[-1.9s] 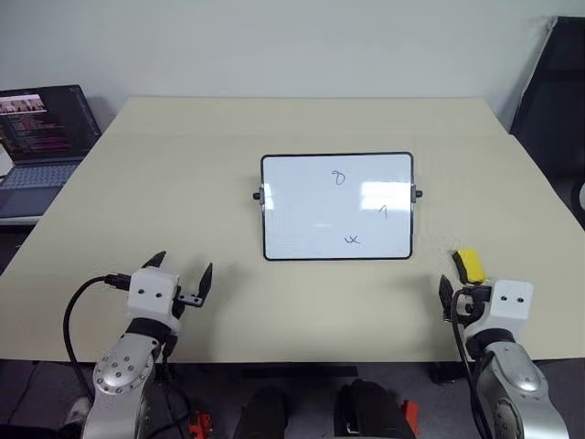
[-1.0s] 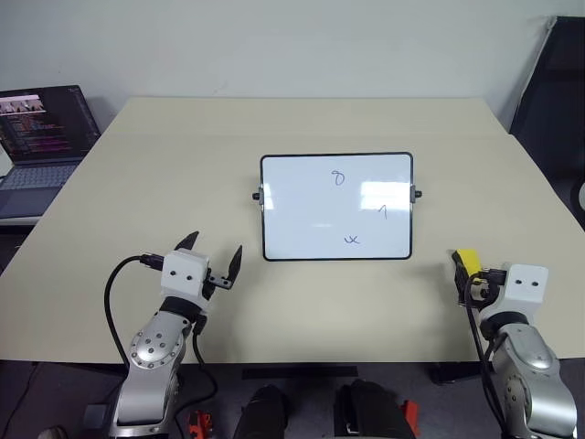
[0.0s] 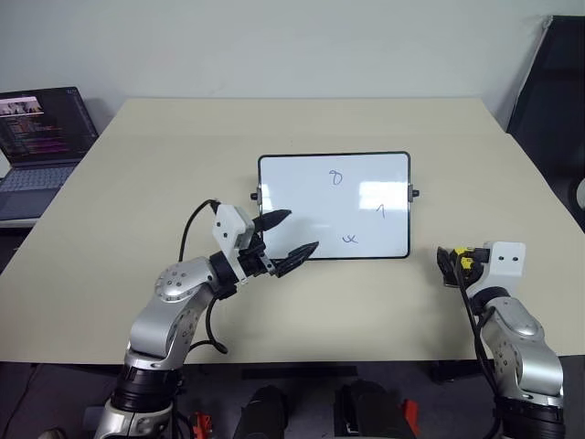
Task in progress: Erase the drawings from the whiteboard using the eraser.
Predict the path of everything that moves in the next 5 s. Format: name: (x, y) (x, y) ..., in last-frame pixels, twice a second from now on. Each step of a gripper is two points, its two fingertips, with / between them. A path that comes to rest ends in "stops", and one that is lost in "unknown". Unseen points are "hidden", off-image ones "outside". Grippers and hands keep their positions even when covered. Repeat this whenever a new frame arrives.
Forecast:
yellow and black eraser: (469, 266) (469, 266) (469, 266) (468, 264) (464, 258) (445, 233) (397, 213) (378, 204) (385, 216) (395, 232) (400, 240)
left gripper: (292, 211)/(319, 241) (316, 227)/(338, 261) (317, 226)/(339, 260) (317, 225)/(339, 260) (314, 222)/(338, 254) (313, 220)/(341, 250) (308, 220)/(336, 250) (307, 220)/(335, 250) (307, 219)/(335, 250) (307, 219)/(335, 250) (303, 227)/(330, 258)
right gripper: (439, 247)/(486, 247) (438, 250)/(484, 248) (444, 252)/(482, 251) (450, 251)/(479, 251) (449, 246)/(475, 247) (428, 223)/(455, 224) (378, 206)/(405, 205) (362, 198)/(387, 196) (369, 210)/(393, 207) (379, 228)/(403, 223) (380, 233)/(406, 229)

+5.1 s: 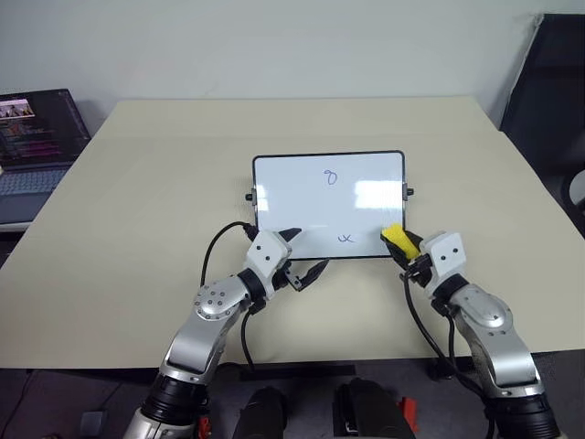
yellow and black eraser: (401, 242) (364, 227) (340, 239) (353, 244) (367, 249) (368, 243) (377, 239) (385, 234) (381, 225) (364, 198) (350, 189)
left gripper: (302, 230)/(329, 260) (297, 239)/(325, 268) (291, 236)/(319, 263) (291, 233)/(320, 260) (292, 229)/(321, 257) (294, 227)/(322, 256) (292, 226)/(322, 255) (291, 226)/(321, 254) (282, 219)/(313, 244) (274, 205)/(307, 229) (272, 200)/(305, 223)
right gripper: (380, 235)/(407, 230) (344, 223)/(367, 214) (324, 239)/(341, 225) (337, 244)/(355, 231) (351, 249)/(368, 236) (352, 243)/(370, 232) (359, 236)/(380, 228) (366, 230)/(390, 225) (362, 220)/(387, 216) (346, 194)/(371, 188) (333, 187)/(357, 180)

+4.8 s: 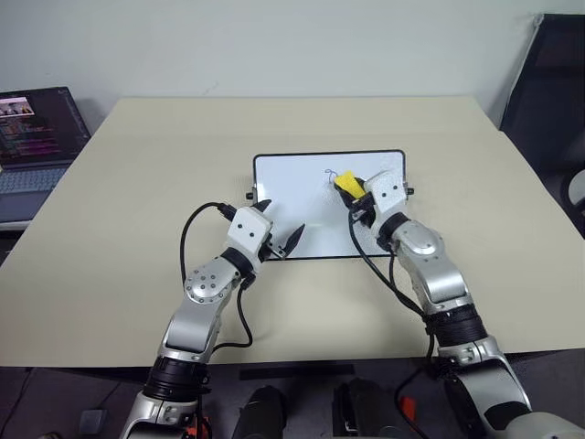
yellow and black eraser: (351, 187) (349, 192) (348, 198) (344, 195) (337, 187) (334, 180) (346, 196) (381, 220) (439, 231) (452, 249) (455, 257)
left gripper: (271, 199)/(305, 223) (272, 200)/(306, 224) (273, 201)/(306, 224) (273, 202)/(306, 225) (272, 203)/(305, 226) (272, 204)/(305, 227) (271, 206)/(304, 229) (285, 211)/(317, 236) (327, 219)/(352, 253) (338, 245)/(355, 282) (341, 255)/(354, 293)
right gripper: (334, 185)/(357, 177) (332, 191)/(356, 183) (331, 196)/(354, 189) (329, 193)/(351, 186) (322, 185)/(344, 177) (319, 178)/(341, 171) (329, 193)/(353, 187) (361, 217)/(386, 210) (420, 225)/(447, 221) (435, 241)/(461, 239) (439, 248)/(465, 247)

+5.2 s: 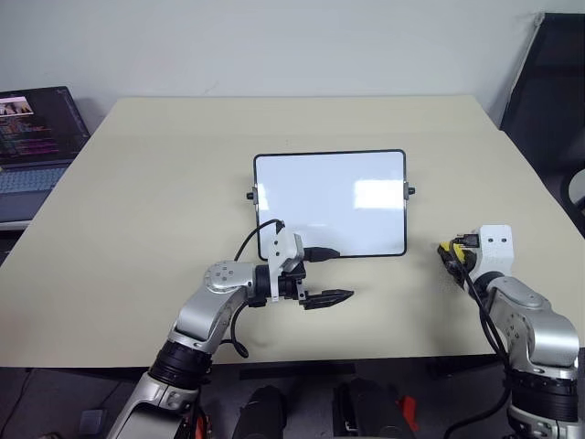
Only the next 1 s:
left gripper: (340, 254)/(354, 293) (308, 234)/(330, 264) (277, 213)/(306, 235)
right gripper: (438, 248)/(464, 247) (441, 236)/(477, 236) (443, 225)/(489, 225)

